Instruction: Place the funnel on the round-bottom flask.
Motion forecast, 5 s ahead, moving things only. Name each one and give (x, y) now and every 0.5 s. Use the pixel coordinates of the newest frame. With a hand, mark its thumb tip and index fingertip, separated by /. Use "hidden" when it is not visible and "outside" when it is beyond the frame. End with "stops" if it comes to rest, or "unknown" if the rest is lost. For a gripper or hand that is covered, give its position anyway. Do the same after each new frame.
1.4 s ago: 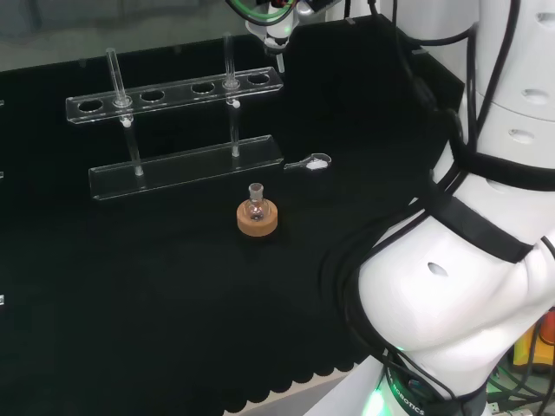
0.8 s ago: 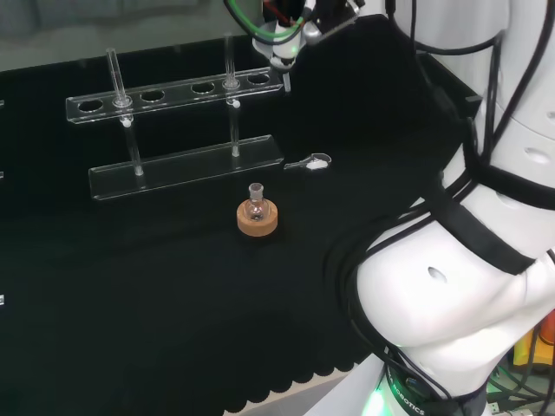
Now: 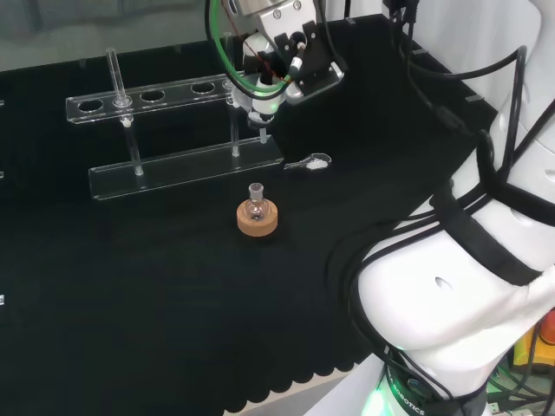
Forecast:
translucent plastic funnel: (256, 109) (255, 130) (255, 142) (253, 150) (251, 153) (251, 154) (250, 158) (252, 162) (254, 167) stops
white robot hand: (257, 124)/(258, 107) (256, 144)/(258, 126) (256, 156)/(258, 139) (254, 164)/(256, 146) (252, 166)/(254, 149) (252, 167)/(253, 150) (250, 171)/(252, 153) (251, 175)/(254, 158) (253, 179)/(258, 162) stops

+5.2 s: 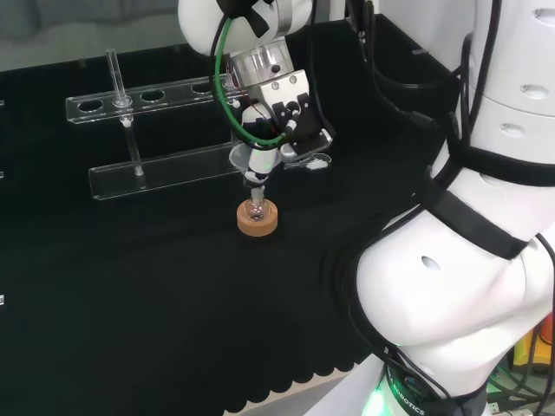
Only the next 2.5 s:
white robot hand: (252, 183)/(258, 166) (252, 185)/(258, 168) (251, 185)/(254, 168) (251, 179)/(262, 161) (251, 173)/(270, 154) (251, 168)/(276, 148)

